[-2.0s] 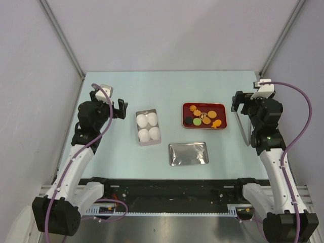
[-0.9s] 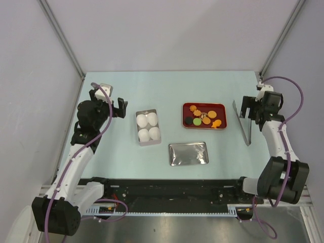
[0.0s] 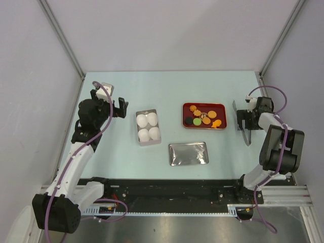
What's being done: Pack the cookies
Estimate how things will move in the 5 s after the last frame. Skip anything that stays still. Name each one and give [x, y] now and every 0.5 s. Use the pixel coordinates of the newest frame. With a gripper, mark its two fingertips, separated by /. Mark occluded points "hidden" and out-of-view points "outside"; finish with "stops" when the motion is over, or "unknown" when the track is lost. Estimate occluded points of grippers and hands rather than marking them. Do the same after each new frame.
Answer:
metal tongs: [245, 124] [245, 124] [246, 123] [251, 117] [248, 112] [238, 110] [229, 113] [225, 116] [226, 118] stops
robot's right gripper: [239, 128]/[255, 128] [240, 127]/[253, 126] [242, 126]/[249, 126] [247, 120]/[253, 119] [247, 115]/[253, 115] [229, 112]/[235, 110] [221, 116]/[228, 113] [221, 119]/[229, 116] [221, 121]/[229, 118] stops

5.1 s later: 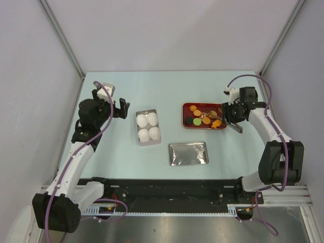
metal tongs: [227, 120] [227, 121] [228, 122] [228, 122] [227, 119] [218, 113] [197, 109] [180, 109] [171, 111] [169, 113] [169, 114]
round orange cookie: [213, 114] [213, 114] [214, 114] [214, 115] [213, 112] [203, 106] [180, 102] [162, 105] [154, 109] [152, 112] [152, 114]
robot's right gripper: [223, 122]/[230, 120] [223, 124]/[230, 122] [225, 125]/[231, 124] [225, 125]/[231, 124] [225, 122]/[230, 120] [216, 115]/[221, 114] [198, 112]/[202, 109] [180, 112]/[183, 109] [171, 115]/[175, 111] [170, 117]/[173, 113] [169, 118]/[172, 114]

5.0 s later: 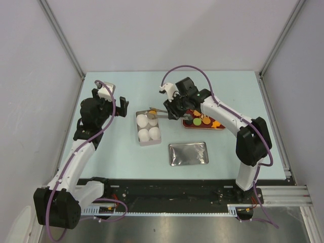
metal tongs: [169, 114] [169, 115] [169, 115] [169, 116] [169, 116] [169, 114] [179, 108] [203, 106] [228, 114] [230, 118] [229, 121]
robot's right gripper: [169, 118]/[172, 114] [169, 118]/[172, 114] [170, 119]/[172, 115] [169, 120]/[173, 115] [169, 120]/[173, 115] [169, 120]/[173, 114] [174, 111]/[179, 106] [207, 108]/[213, 105] [225, 116]/[231, 114] [226, 120]/[231, 118] [226, 124]/[232, 122]

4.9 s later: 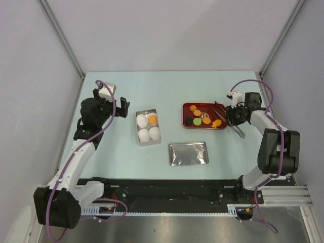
metal tongs: [229, 120] [229, 121] [230, 122] [231, 122] [232, 123] [232, 123] [232, 123] [234, 119] [225, 116] [216, 118] [213, 119]
robot's right gripper: [226, 123]/[231, 121] [227, 124]/[233, 122] [227, 124]/[234, 122] [228, 126]/[235, 123] [229, 127]/[236, 124] [229, 128]/[236, 125] [230, 127]/[234, 125] [231, 121]/[235, 119] [223, 118]/[228, 115] [214, 121]/[219, 118] [211, 125]/[217, 120]

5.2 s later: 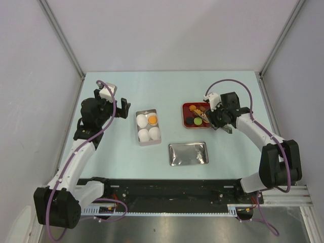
metal tongs: [213, 119] [212, 119] [212, 120] [210, 116] [192, 110] [175, 112] [166, 118] [161, 121] [160, 122] [161, 122] [163, 118]
flower-shaped orange cookie: [197, 112] [197, 112] [198, 112] [195, 106] [174, 101] [155, 105] [146, 112] [142, 116] [142, 118] [142, 122] [142, 123]
robot's right gripper: [211, 125]/[217, 121] [211, 125]/[217, 121] [211, 125]/[216, 121] [211, 120]/[215, 117] [193, 114]/[196, 110] [172, 120]/[175, 115] [165, 122]/[167, 118] [162, 126]/[165, 121] [162, 127]/[164, 123] [161, 129]/[165, 122] [162, 124]/[166, 117]

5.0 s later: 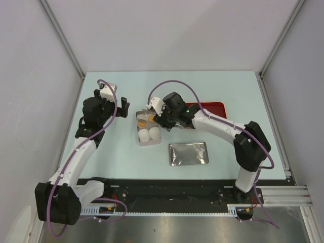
metal tongs: [161, 120] [181, 102] [206, 114] [212, 124] [210, 126] [208, 127] [206, 127] [206, 128] [206, 128] [206, 122] [197, 118]
round black cookie: hidden [189, 120] [189, 120] [189, 120] [189, 120] [189, 120] [189, 120] [189, 120] [190, 120] [189, 112] [178, 108]
robot's right gripper: [162, 126]/[165, 119] [182, 109]/[187, 102] [208, 120]/[214, 115] [210, 130]/[216, 125] [209, 132]/[214, 127] [207, 133]/[212, 128] [206, 134]/[211, 128] [205, 134]/[209, 129] [205, 133]/[209, 129] [205, 127]/[209, 123] [199, 120]/[203, 116]

